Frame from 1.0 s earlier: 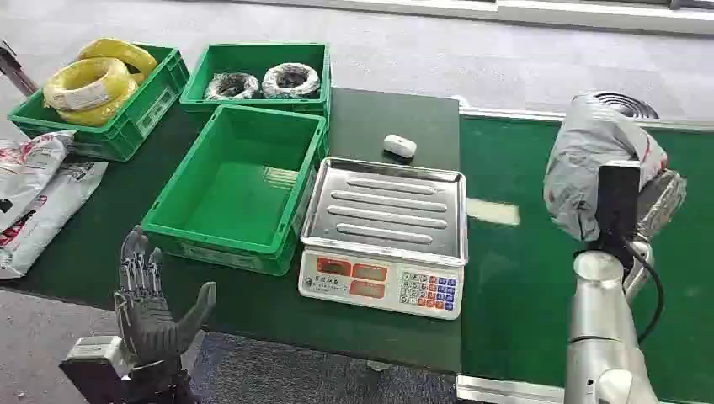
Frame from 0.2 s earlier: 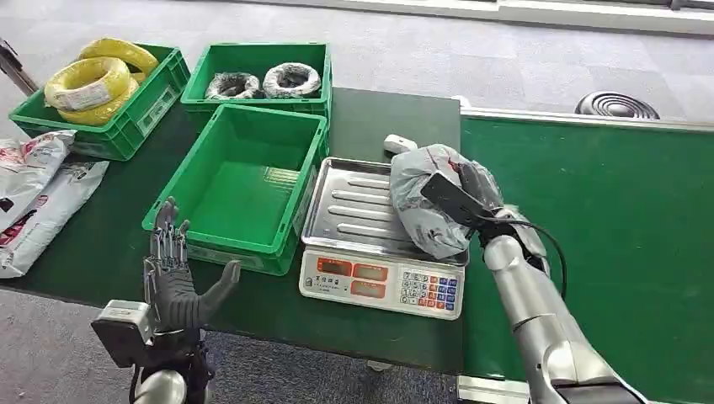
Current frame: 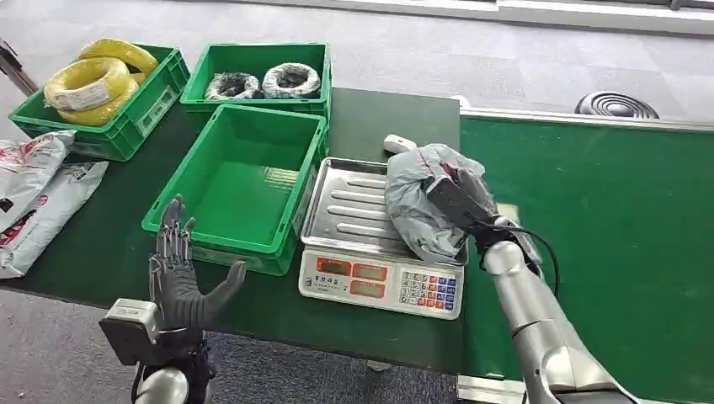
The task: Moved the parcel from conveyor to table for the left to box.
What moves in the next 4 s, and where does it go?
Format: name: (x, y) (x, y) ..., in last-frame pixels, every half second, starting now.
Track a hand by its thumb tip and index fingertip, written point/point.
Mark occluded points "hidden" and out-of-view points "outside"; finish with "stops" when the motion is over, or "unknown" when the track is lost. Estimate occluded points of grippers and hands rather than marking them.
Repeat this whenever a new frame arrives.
gray plastic parcel: (437, 203) (424, 208) (426, 212) (429, 217) (423, 213) (368, 154) (258, 101) (214, 133) (216, 150)
left robot hand: (240, 263)/(178, 198) (292, 241)/(244, 163) (346, 224)/(312, 154) (416, 237)/(401, 188) (432, 234)/(409, 204) (383, 146)/(344, 116) (264, 81)/(217, 42) (210, 103)/(166, 67) (203, 115)/(163, 87)
right robot hand: (430, 184)/(446, 165) (444, 157)/(451, 120) (508, 175)/(536, 122) (594, 267)/(642, 204) (609, 282)/(657, 214) (608, 281)/(652, 216) (602, 290)/(644, 230) (603, 299)/(643, 242) (605, 302)/(643, 248)

